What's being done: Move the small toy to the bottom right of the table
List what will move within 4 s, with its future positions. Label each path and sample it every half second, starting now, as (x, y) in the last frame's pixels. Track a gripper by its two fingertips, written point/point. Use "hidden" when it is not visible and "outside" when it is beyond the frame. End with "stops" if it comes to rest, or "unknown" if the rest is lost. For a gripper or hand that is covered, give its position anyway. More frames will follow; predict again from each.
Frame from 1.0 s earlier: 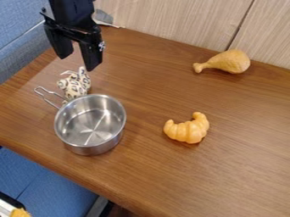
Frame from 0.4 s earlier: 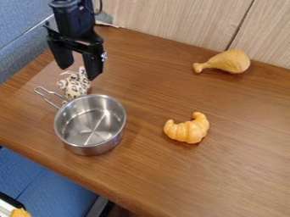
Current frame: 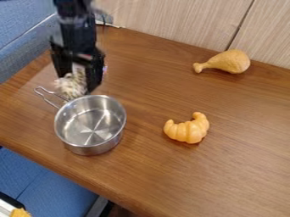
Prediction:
leopard-print plush toy: (74, 86) (72, 87) (73, 87) (79, 60) (104, 42) (134, 101) (157, 169) (167, 180) (174, 175)
black robot gripper: (65, 80)/(91, 91) (64, 84)/(90, 95) (69, 85)/(89, 94) (73, 57)/(94, 64) (97, 38)/(121, 44) (128, 93)/(154, 105) (154, 157)/(176, 176) (165, 170)/(185, 189) (167, 162)/(191, 187)

